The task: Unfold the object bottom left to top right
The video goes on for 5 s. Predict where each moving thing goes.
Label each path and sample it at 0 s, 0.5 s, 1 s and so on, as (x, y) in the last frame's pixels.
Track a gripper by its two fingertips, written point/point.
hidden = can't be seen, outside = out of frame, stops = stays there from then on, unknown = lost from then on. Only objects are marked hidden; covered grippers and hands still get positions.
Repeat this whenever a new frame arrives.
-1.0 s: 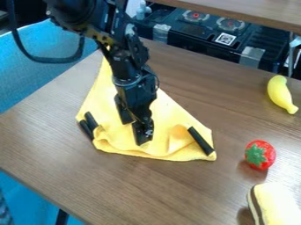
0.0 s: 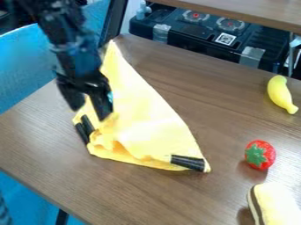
yellow cloth with black tape: (135, 120) (135, 120) (135, 120) (135, 120) (136, 120) (137, 120) (137, 120) (137, 119) (141, 117) (150, 113) (155, 110)
black robot gripper: (76, 110)/(103, 120) (71, 138)/(105, 131) (72, 138)/(105, 125) (75, 142)/(102, 132) (85, 141)/(97, 135) (86, 138)/(97, 132) (94, 121)/(105, 116) (106, 102)/(114, 98) (133, 86)/(140, 83) (184, 76)/(191, 73) (215, 70)/(222, 67)

